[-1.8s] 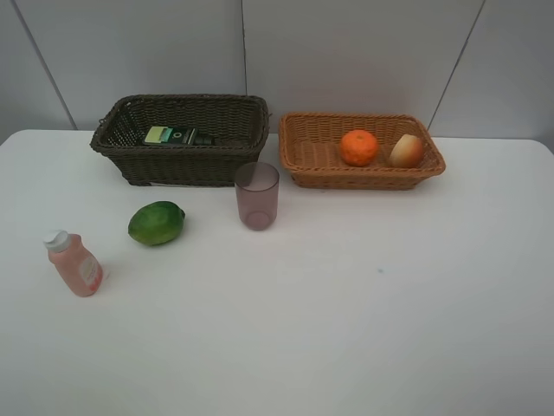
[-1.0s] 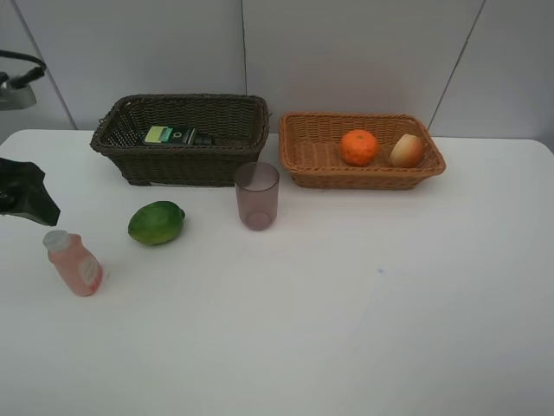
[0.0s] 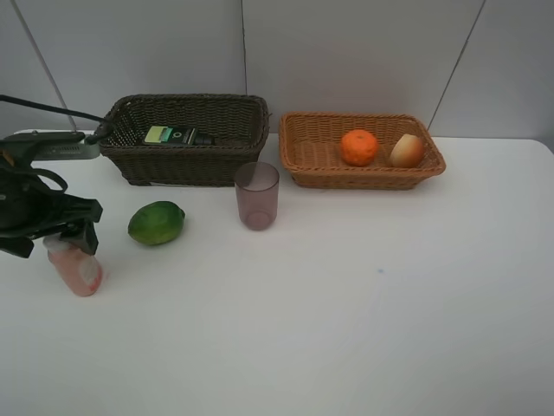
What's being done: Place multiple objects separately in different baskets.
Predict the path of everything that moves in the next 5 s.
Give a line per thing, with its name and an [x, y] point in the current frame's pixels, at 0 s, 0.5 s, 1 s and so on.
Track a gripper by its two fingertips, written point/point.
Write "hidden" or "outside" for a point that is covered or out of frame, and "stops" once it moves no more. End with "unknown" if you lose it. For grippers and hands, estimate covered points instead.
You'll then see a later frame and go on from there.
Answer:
pink bottle with white cap: [74, 263] [73, 264] [71, 265] [69, 266] [69, 207] [69, 145] [103, 111] [162, 99] [190, 107] [208, 124] hidden
black robot gripper: [25, 257]/[92, 254] [33, 258]/[89, 256] [40, 260]/[86, 258] [48, 262]/[83, 261] [44, 201]/[83, 200] [39, 137]/[82, 136] [78, 105]/[116, 103] [152, 98]/[177, 93] [187, 116]/[208, 107] [211, 138]/[230, 128] [212, 145]/[239, 137]

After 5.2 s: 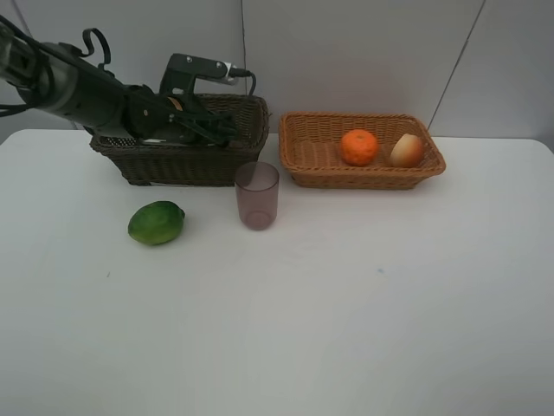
translucent purple cup: [257, 196] [257, 196] [257, 196] [257, 196] [257, 196] [258, 196] [261, 194] [261, 195] [262, 193] [244, 159] [237, 138]
black robot gripper: [208, 146]/[240, 139] [199, 127]/[239, 127] [235, 146]/[274, 164] [252, 178]/[280, 208] [257, 195]/[271, 224] [259, 209]/[271, 241] [262, 213]/[277, 241] [263, 213]/[277, 240] [263, 209]/[284, 235] [236, 163]/[268, 181] [227, 140]/[261, 153]

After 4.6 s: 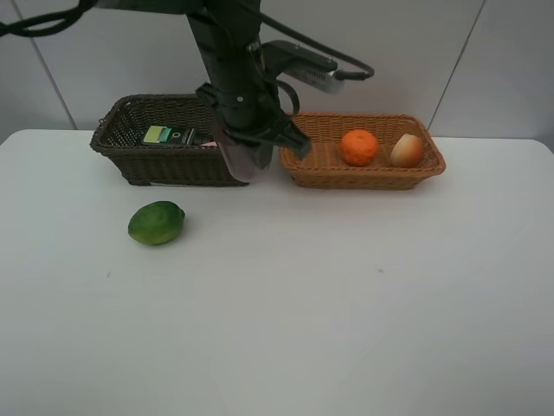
translucent purple cup: [240, 150] [236, 135] [232, 120] [231, 115] [233, 123] stops
black robot gripper: [229, 151]/[263, 167] [226, 137]/[260, 149] [224, 124]/[258, 131] [224, 120]/[257, 125] [226, 129]/[260, 135] [224, 113]/[263, 120] [170, 125]/[221, 141] [121, 165]/[173, 186] [115, 183]/[164, 204] [130, 186]/[175, 207] [136, 201]/[177, 223]

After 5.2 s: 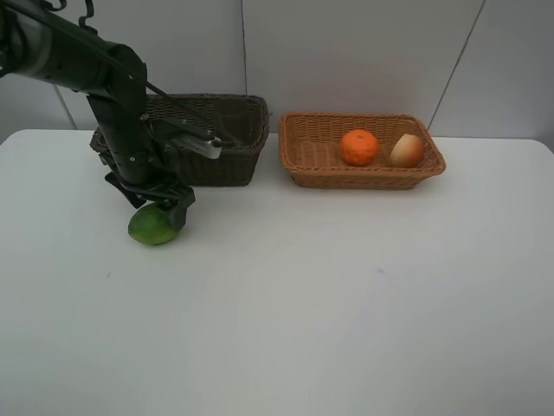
green lime: [157, 223] [157, 223] [158, 224] [159, 225] [214, 209] [279, 128] [307, 125] [319, 134] [319, 142] [319, 145] [319, 147]
black robot gripper: [138, 207]/[177, 230] [144, 219]/[184, 241] [147, 221]/[183, 239] [148, 221]/[184, 239] [198, 204]/[243, 223] [260, 123]/[306, 138] [294, 123]/[330, 133] [309, 135]/[337, 145] [307, 143]/[336, 155] [305, 142]/[338, 152] [262, 115]/[304, 125]

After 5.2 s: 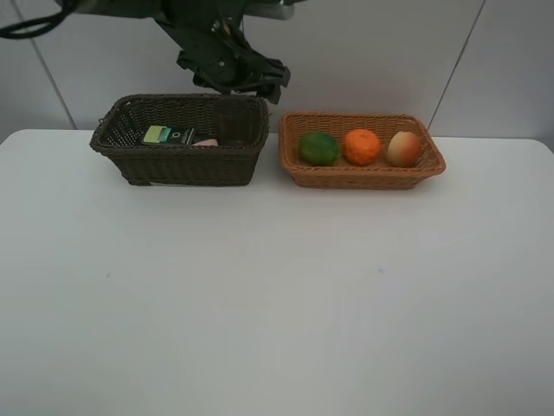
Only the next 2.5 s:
black robot gripper: [226, 93]/[274, 103] [24, 64]/[94, 68] outside outside outside outside

